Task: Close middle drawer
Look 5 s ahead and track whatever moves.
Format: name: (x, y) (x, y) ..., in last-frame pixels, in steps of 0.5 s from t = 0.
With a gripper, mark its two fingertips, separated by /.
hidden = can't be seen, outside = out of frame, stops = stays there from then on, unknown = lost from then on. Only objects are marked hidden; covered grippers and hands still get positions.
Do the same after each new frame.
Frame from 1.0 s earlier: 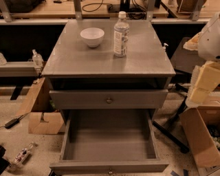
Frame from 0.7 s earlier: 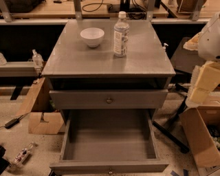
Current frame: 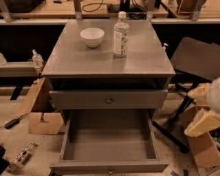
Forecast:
gray wooden drawer with knob: (110, 138) (110, 138) (110, 138) (110, 138) (110, 138) (110, 138) (110, 138) (110, 137) (110, 132) (109, 126) (109, 121)
robot gripper: (188, 94)/(185, 133) (183, 129)/(181, 145) (177, 144)/(177, 147) (174, 148)/(174, 151) (167, 162)/(167, 165) (158, 173)/(158, 175) (146, 175)/(146, 175) (139, 171)/(139, 174) (139, 165)/(139, 168) (138, 159)/(138, 162) (138, 153)/(138, 155)

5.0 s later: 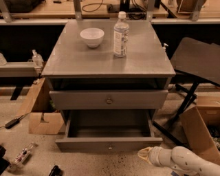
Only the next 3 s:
gray wooden drawer with knob: (109, 121) (109, 118) (109, 114) (109, 111) (109, 108) stops
robot gripper: (138, 153)/(138, 155) (137, 146)/(137, 148) (136, 140)/(136, 142) (135, 135)/(135, 137) (134, 131)/(134, 133) (134, 131)/(133, 134) (133, 131)/(133, 135)

